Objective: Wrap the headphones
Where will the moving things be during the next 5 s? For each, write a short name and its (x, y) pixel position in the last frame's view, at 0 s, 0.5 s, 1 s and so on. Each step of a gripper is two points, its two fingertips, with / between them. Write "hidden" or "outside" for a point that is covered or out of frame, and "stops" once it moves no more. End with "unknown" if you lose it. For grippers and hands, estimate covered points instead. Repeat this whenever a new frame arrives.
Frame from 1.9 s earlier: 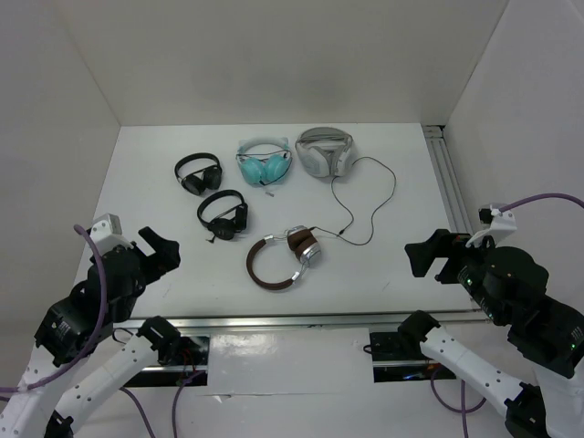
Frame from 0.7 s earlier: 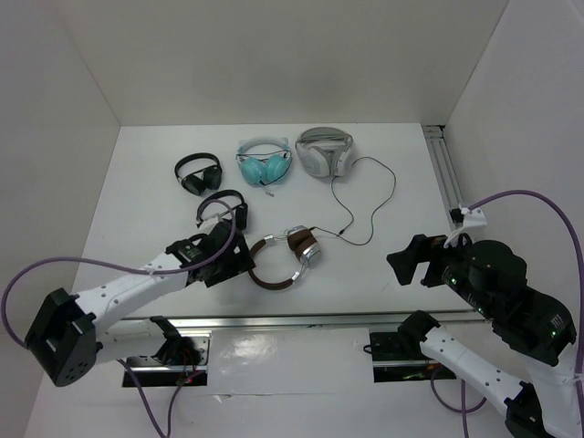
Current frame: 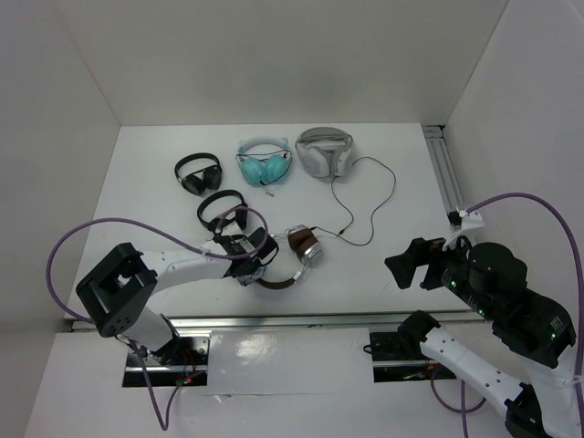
brown and silver wired headphones: (285, 257) (279, 260) (244, 221) (229, 198) (230, 194) (226, 185) (224, 183) (224, 183) (231, 206) (257, 244) (289, 284)
robot's left gripper: (254, 278)/(260, 275) (247, 287)/(247, 287) (194, 223)/(194, 223) (177, 200)/(177, 200) (186, 189)/(186, 189) (176, 186)/(176, 186) (173, 182)/(173, 182) (174, 183)/(174, 183) (182, 202)/(182, 202) (217, 215)/(217, 215) (263, 252)/(263, 252)
robot's right gripper: (387, 258)/(420, 252) (383, 256)/(412, 246) (331, 239)/(352, 217) (312, 226)/(334, 204) (288, 247)/(304, 225) (305, 238)/(327, 218) (294, 254)/(311, 232) (303, 238)/(305, 236) (322, 228)/(322, 228) (318, 208)/(318, 208) (315, 216)/(315, 216)

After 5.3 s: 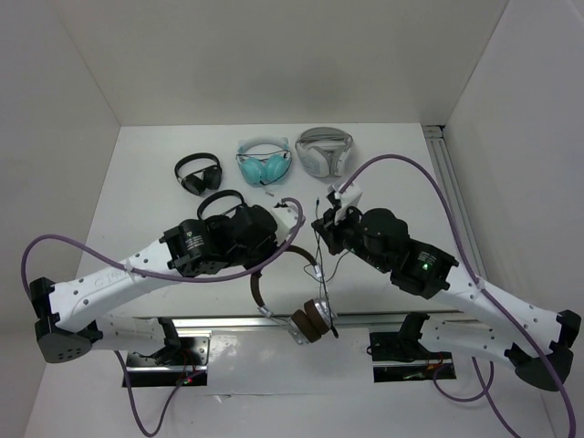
brown and silver wired headphones: (293, 295) (296, 298) (294, 297) (291, 293) (290, 267) (276, 222) (258, 189) (246, 173) (239, 181) (239, 207) (250, 238)
robot's left gripper: (270, 258)/(270, 258) (274, 261)/(274, 261) (272, 256)/(272, 256) (267, 254)/(267, 254) (256, 233)/(256, 233) (231, 208)/(231, 208) (213, 193)/(213, 193) (201, 182)/(201, 182) (193, 197)/(193, 197) (189, 215)/(189, 215) (204, 242)/(204, 242)
robot's right gripper: (314, 223)/(314, 223) (309, 231)/(309, 231) (302, 241)/(302, 241) (275, 255)/(280, 247) (274, 257)/(280, 250) (275, 269)/(276, 266) (273, 293)/(274, 292) (270, 307)/(270, 307) (243, 319)/(243, 319) (244, 302)/(244, 302) (261, 281)/(261, 281)

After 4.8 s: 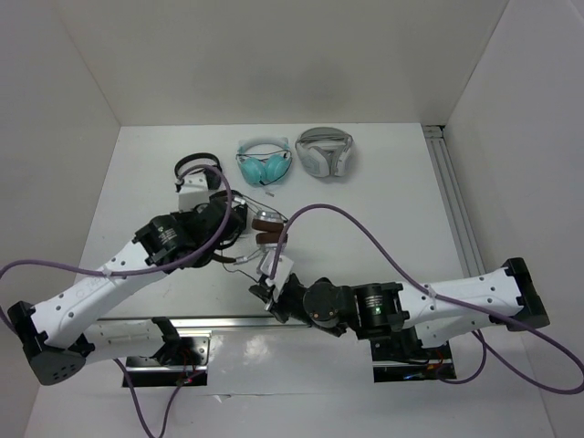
brown and silver wired headphones: (246, 228) (255, 254) (268, 268) (274, 279) (275, 281) (279, 260) (278, 219) (263, 188) (244, 182) (244, 215) (264, 265)
robot's left gripper: (198, 231)/(198, 231) (212, 251)/(212, 251) (228, 256)/(228, 256) (237, 260)/(237, 260) (240, 262)/(240, 262) (233, 236)/(233, 236) (231, 210)/(231, 210) (225, 194)/(225, 194) (199, 191)/(199, 191) (201, 216)/(201, 216) (228, 247)/(228, 247)
robot's right gripper: (250, 287)/(250, 287) (279, 263)/(279, 263) (300, 220)/(300, 220) (314, 192)/(314, 192) (304, 195)/(304, 195) (281, 218)/(282, 218) (266, 248)/(266, 248) (259, 279)/(259, 279) (243, 329)/(243, 329) (252, 307)/(252, 307) (283, 272)/(283, 272)

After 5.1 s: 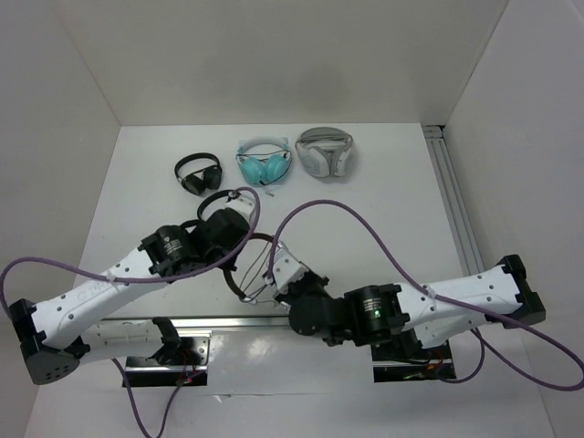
brown and silver wired headphones: (267, 273) (276, 289) (276, 287) (277, 279) (283, 268) (294, 255) (299, 254) (301, 261) (305, 263) (309, 254) (313, 238)
robot's left gripper: (233, 252)/(233, 252) (242, 265)/(242, 265) (242, 263)/(242, 263) (243, 245)/(243, 245) (251, 231)/(251, 231) (255, 228)/(255, 228) (259, 233)/(259, 233) (263, 247)/(263, 247) (262, 262)/(262, 262) (270, 251)/(270, 251) (282, 233)/(282, 233)
robot's right gripper: (288, 263)/(288, 263) (311, 230)/(311, 230) (304, 230)/(306, 228) (293, 250)/(306, 236) (303, 251)/(327, 233) (328, 235)/(358, 228) (360, 231)/(391, 236) (370, 230)/(399, 235) (366, 232)/(395, 237) (358, 235)/(387, 239) (354, 238)/(384, 240)

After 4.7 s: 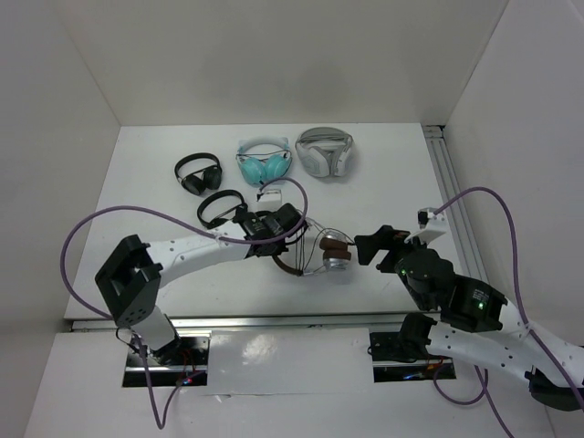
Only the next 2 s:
brown and silver wired headphones: (311, 246) (314, 232) (316, 226) stops
robot's left gripper: (273, 245)/(273, 245) (279, 230)/(279, 230) (281, 228)/(281, 228) (278, 221)/(288, 219) (251, 212)/(283, 211)
robot's right gripper: (357, 236)/(386, 239) (352, 240)/(382, 241) (350, 242)/(380, 243) (347, 244)/(379, 243) (341, 236)/(372, 231)

